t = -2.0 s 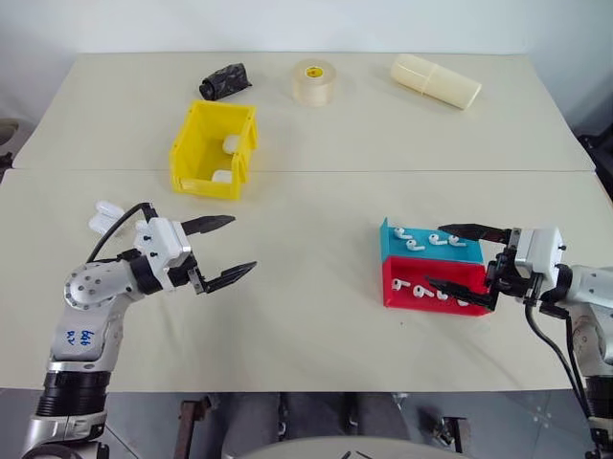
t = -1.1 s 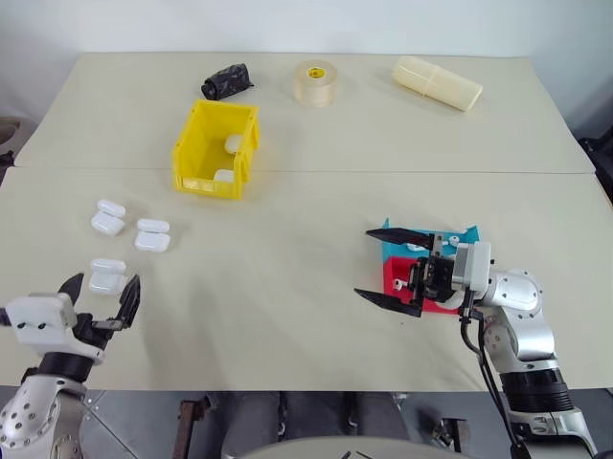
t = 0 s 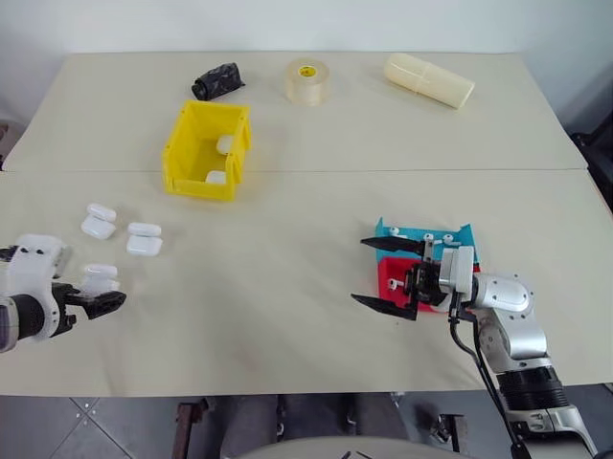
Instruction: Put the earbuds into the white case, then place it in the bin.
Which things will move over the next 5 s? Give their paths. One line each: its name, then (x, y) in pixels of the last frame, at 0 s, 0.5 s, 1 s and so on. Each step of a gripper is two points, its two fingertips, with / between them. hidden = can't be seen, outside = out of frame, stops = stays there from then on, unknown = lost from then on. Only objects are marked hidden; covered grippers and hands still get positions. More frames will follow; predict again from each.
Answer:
white earbud charging case: (100, 281) (105, 283) (111, 285) (185, 251) (284, 253) (316, 265) (330, 282) (339, 288) (342, 287) (346, 286) (347, 284)
white earbud: (450, 240) (449, 239) (448, 238) (455, 241) (460, 243) stops
red and blue tray: (429, 267) (428, 266) (427, 266) (434, 269) (438, 270) stops
left gripper: (94, 284)/(126, 296) (96, 287)/(129, 296) (99, 291)/(132, 297) (171, 247)/(205, 269) (274, 241)/(298, 277) (308, 247)/(329, 291) (323, 261)/(341, 311) (333, 266)/(350, 317) (337, 265)/(354, 316) (340, 264)/(357, 316) (341, 262)/(358, 314)
right gripper: (360, 241)/(351, 295) (361, 240)/(349, 293) (361, 239)/(348, 292) (379, 238)/(366, 290) (440, 252)/(417, 303) (468, 263)/(449, 315) (465, 270)/(457, 322) (461, 276)/(458, 325) (465, 279)/(464, 324) (469, 282)/(469, 323) (471, 279)/(473, 317)

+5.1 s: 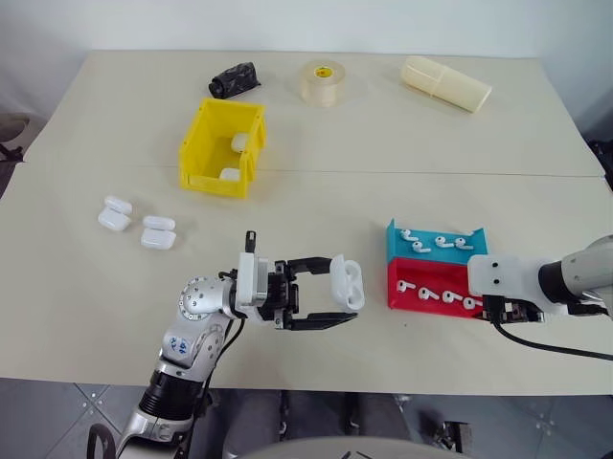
white earbud charging case: (347, 284) (347, 286) (345, 287) (341, 286) (339, 269) (343, 263) (340, 262) (337, 265) (336, 269) (338, 280) (334, 272)
white earbud: (472, 303) (472, 303) (470, 302) (448, 279) (397, 239) (365, 242) (355, 243) (350, 246) (346, 252) (348, 269) (341, 260)
left gripper: (341, 262)/(358, 314) (341, 264)/(358, 317) (339, 265)/(357, 317) (335, 264)/(352, 317) (333, 251)/(350, 300) (336, 247)/(355, 295) (334, 247)/(351, 294) (330, 249)/(348, 297) (330, 254)/(347, 303) (334, 261)/(349, 315) (329, 255)/(345, 303)
right gripper: (471, 278)/(473, 316) (468, 283)/(469, 320) (467, 296)/(466, 309) (443, 270)/(441, 286) (390, 229)/(385, 247) (360, 232)/(354, 250) (350, 233)/(344, 251) (345, 235)/(339, 253) (342, 235)/(336, 259) (346, 214)/(335, 275) (413, 222)/(400, 277)

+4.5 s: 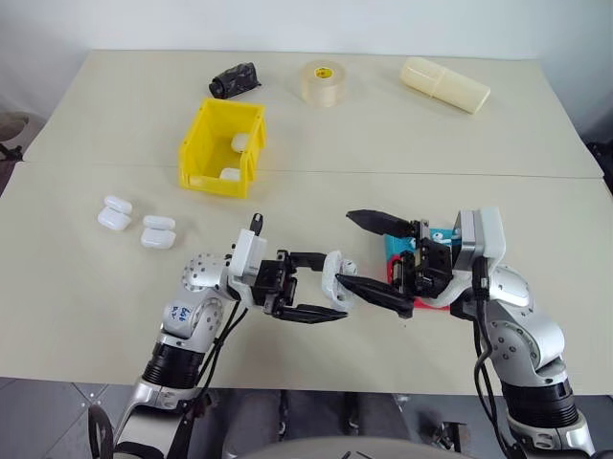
white earbud charging case: (338, 280) (334, 272) (330, 264) (341, 263) (352, 261) stops
white earbud: (348, 269) (341, 260) (334, 252) (344, 252) (356, 249) stops
left gripper: (334, 261)/(349, 315) (329, 255)/(345, 303) (325, 248)/(342, 291) (335, 247)/(352, 291) (347, 245)/(363, 290) stops
right gripper: (346, 214)/(335, 275) (413, 222)/(400, 277) (480, 230)/(464, 278) (474, 211)/(459, 248) (468, 221)/(459, 247) (461, 225)/(458, 246) (463, 231)/(462, 248) (462, 233)/(460, 247) (462, 234)/(460, 250) (463, 234)/(462, 249) (467, 235)/(465, 249)

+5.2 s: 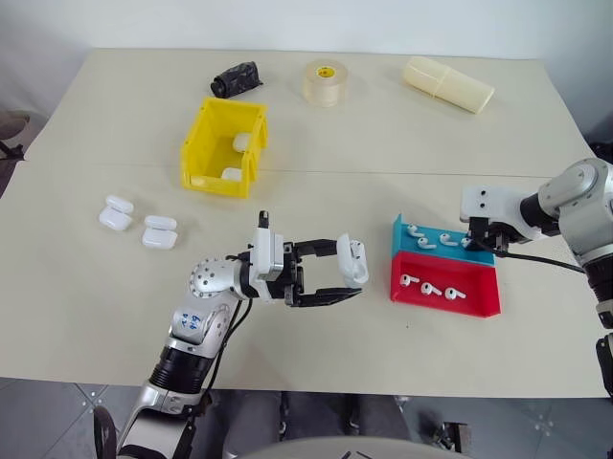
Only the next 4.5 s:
white earbud charging case: (352, 261) (351, 260) (352, 236) (353, 235) (354, 234) (353, 253) (361, 271) (362, 273) (313, 248) (245, 212)
white earbud: (355, 250) (354, 249) (356, 225) (358, 224) (359, 222) (359, 242) hidden hidden hidden hidden
white earbud: (467, 243) (456, 212) (400, 206) (384, 221) (368, 236) (359, 261) hidden hidden hidden hidden
left gripper: (346, 246)/(363, 290) (345, 245)/(361, 289) (346, 224)/(363, 266) (347, 223)/(362, 265) (347, 223)/(361, 264) (348, 236)/(357, 281) (358, 251)/(361, 296) (359, 254)/(361, 296) (305, 234)/(320, 269) (233, 209)/(262, 229)
right gripper: (467, 235)/(466, 249) (453, 207)/(449, 220) (400, 199)/(393, 212) (383, 211)/(378, 233) (366, 223)/(362, 253) (394, 240)/(388, 271) (379, 260)/(376, 276) (370, 272)/(370, 277) (397, 250)/(392, 273) (412, 210)/(392, 259)

